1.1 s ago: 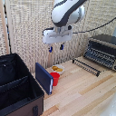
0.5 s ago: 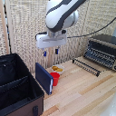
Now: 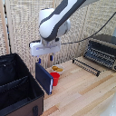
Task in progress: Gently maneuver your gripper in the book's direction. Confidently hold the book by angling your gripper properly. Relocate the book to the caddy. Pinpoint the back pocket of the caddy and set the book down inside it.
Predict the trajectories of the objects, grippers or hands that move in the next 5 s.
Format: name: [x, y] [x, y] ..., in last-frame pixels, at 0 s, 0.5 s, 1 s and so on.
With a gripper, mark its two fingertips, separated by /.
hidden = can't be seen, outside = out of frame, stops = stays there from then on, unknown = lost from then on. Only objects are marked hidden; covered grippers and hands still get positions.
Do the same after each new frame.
dark blue book: [44, 78] [44, 78] [43, 79] [41, 79] [39, 74] [37, 61] [38, 48] [38, 39] [36, 34] [34, 34] [30, 36]
gripper: [52, 60]/[41, 62] [47, 66]/[37, 68] [43, 72]/[36, 74] [40, 73]/[38, 73] [38, 69]/[35, 70] [35, 55]/[32, 56] [37, 42]/[34, 42] [40, 33]/[37, 33] [41, 27]/[38, 27] [40, 28]/[37, 28] [38, 32]/[35, 31]

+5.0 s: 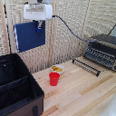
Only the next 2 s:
dark blue book: [30, 36] [23, 35] [13, 42] [8, 50] [3, 59]
gripper: [38, 32]/[35, 31] [31, 31]/[29, 30] [22, 36]/[20, 35] [12, 44]/[11, 43] [4, 55]/[3, 54]

